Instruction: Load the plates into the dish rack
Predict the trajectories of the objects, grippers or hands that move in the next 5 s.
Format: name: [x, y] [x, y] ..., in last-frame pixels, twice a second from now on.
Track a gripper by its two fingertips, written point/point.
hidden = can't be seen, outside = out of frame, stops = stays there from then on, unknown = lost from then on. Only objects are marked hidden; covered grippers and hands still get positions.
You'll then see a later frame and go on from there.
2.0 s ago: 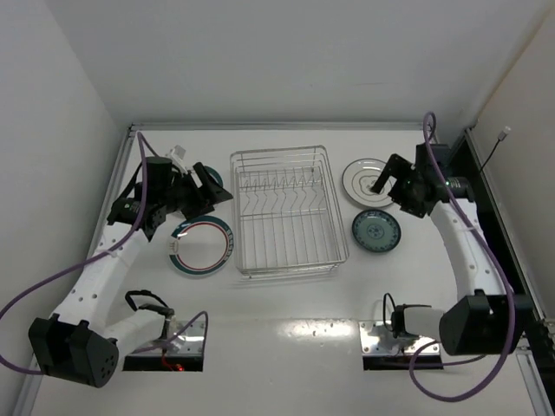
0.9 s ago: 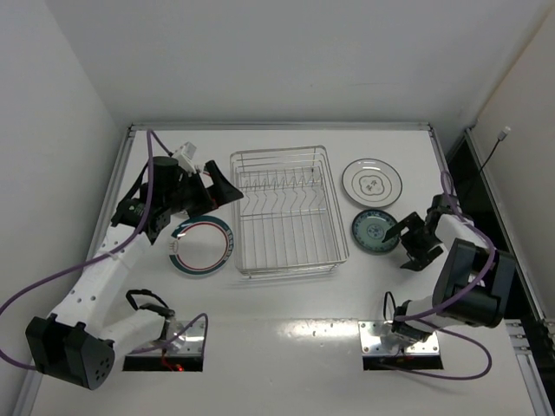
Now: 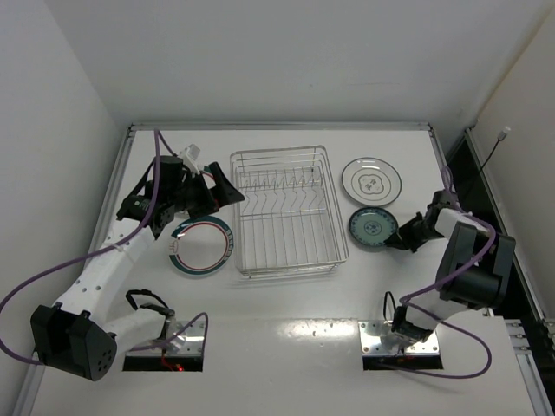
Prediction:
small teal patterned plate: [373, 227] [382, 227] [365, 176] [337, 162] [326, 170] [317, 186] stops
robot's left gripper: [221, 208]/[244, 197] [223, 211]/[246, 201] [218, 210]/[242, 200] [214, 212]/[239, 203] [212, 214]/[238, 204] stops
robot's right gripper: [387, 243]/[387, 244] [398, 238]/[398, 238] [385, 187]/[385, 187] [355, 165]/[356, 165] [341, 173]/[341, 173] [331, 188]/[331, 188] [332, 179]/[343, 179] [387, 174]/[395, 183] [377, 193]/[381, 200] [380, 185]/[384, 192] [396, 193]/[400, 201]

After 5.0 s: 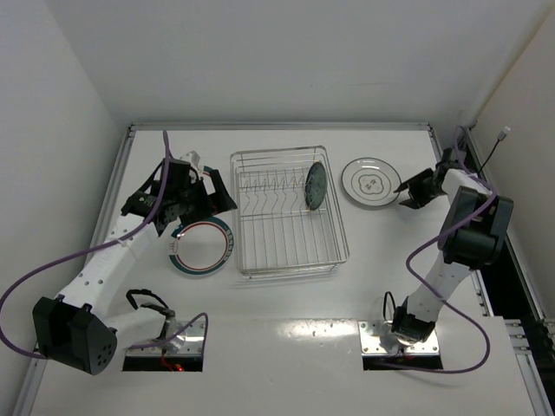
white plate with thin dark rim: [371, 182] [371, 182] [376, 158] [348, 137] [324, 151] [314, 172] [307, 182] stops
robot's left gripper: [209, 215]/[236, 206] [209, 218]/[235, 208] [209, 219]/[235, 210] [209, 220]/[235, 212] [211, 223]/[238, 216] [212, 223]/[238, 215] [197, 225]/[224, 213] [169, 254]/[193, 233] [174, 278]/[189, 254] [187, 269]/[191, 262] [190, 276]/[197, 264]
robot's right gripper: [396, 193]/[400, 201] [386, 200]/[388, 206] [387, 185]/[387, 185] [369, 133]/[370, 133] [344, 153]/[344, 153] [325, 171]/[325, 171] [320, 180]/[320, 180] [302, 177]/[320, 177] [297, 162]/[318, 162] [302, 172]/[322, 172] [305, 174]/[326, 174]

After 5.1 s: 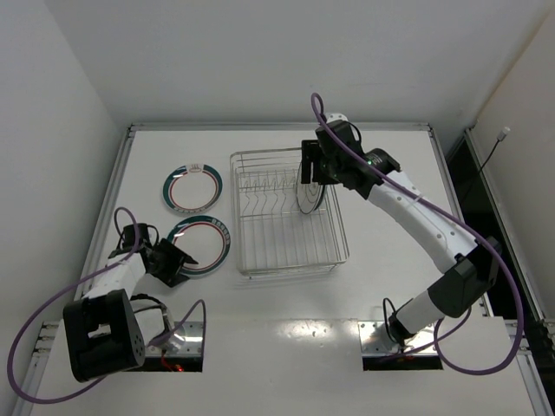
green and red rimmed plate: [199, 245] [211, 240] [211, 209] [212, 163] [228, 164] [240, 162] [262, 160] [304, 156] [306, 160] [304, 165] [303, 169]
robot's left gripper: [190, 275]/[196, 264] [196, 263]/[196, 263] [174, 216]/[174, 216] [187, 181]/[187, 181] [198, 181]/[198, 181] [214, 180]/[214, 180] [217, 188]/[221, 185] [183, 211]/[198, 199] [180, 215]/[195, 204] [181, 218]/[196, 207] [181, 220]/[196, 209]
robot's right gripper: [306, 173]/[327, 173] [310, 171]/[330, 172] [298, 173]/[317, 172] [261, 183]/[272, 180] [261, 188]/[271, 186] [270, 189]/[276, 190] [281, 182]/[281, 182] [327, 177]/[327, 177] [319, 178]/[319, 178] [318, 179]/[318, 179] [320, 183]/[320, 183]

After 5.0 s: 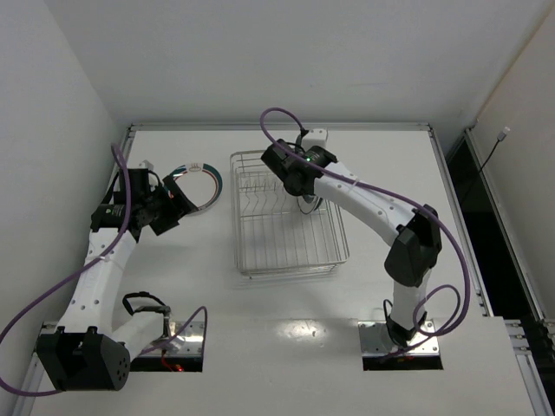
green and red rimmed plate: [304, 168] [301, 177] [300, 181] stops
green and red rimmed plate: [193, 189] [193, 189] [193, 189] [193, 189] [193, 187] [194, 184] [195, 181] [207, 158] [222, 151] [240, 159] [251, 165]
robot's left gripper: [181, 220]/[196, 209] [181, 222]/[196, 211] [181, 227]/[196, 215] [179, 223]/[193, 211] [187, 231]/[195, 216] [187, 210]/[189, 204] [182, 199]/[182, 199] [167, 151]/[167, 151] [199, 168]/[199, 168] [217, 183]/[217, 183] [229, 187]/[229, 187]
robot's right gripper: [320, 183]/[321, 183] [312, 188]/[312, 188] [309, 192]/[311, 192] [302, 184]/[313, 185] [282, 177]/[299, 175] [281, 183]/[302, 179] [291, 180]/[308, 178] [289, 176]/[305, 173] [280, 179]/[289, 179] [280, 182]/[282, 185] [278, 182]/[279, 184]

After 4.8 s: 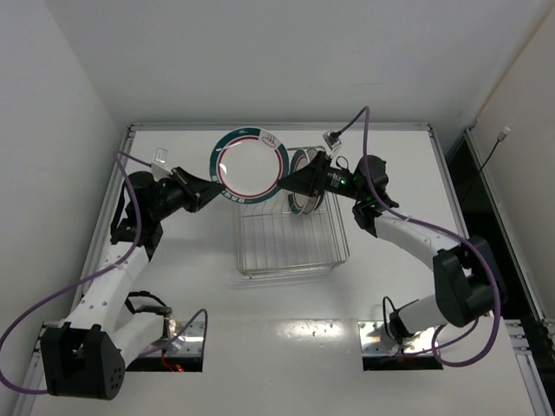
green and red rimmed plate: [250, 165] [252, 165] [257, 166] [266, 166] [277, 164] [286, 154] [289, 161] [290, 172] [289, 181] stops
robot's left gripper: [225, 185]/[225, 185] [228, 186]/[228, 186] [227, 185]/[227, 185] [236, 185]/[236, 185] [231, 183]/[232, 181] [188, 182]/[198, 174] [186, 189]/[196, 180] [187, 191]/[197, 183] [187, 193]/[197, 184] [189, 198]/[199, 189] [189, 197]/[199, 188]
robot's right gripper: [279, 182]/[280, 184] [281, 179]/[282, 181] [294, 169]/[296, 172] [290, 176]/[293, 179] [288, 180]/[289, 180] [310, 163]/[310, 163] [306, 171]/[307, 171] [311, 177]/[311, 177] [301, 192]/[302, 192] [298, 190]/[304, 191] [306, 161]/[333, 161]

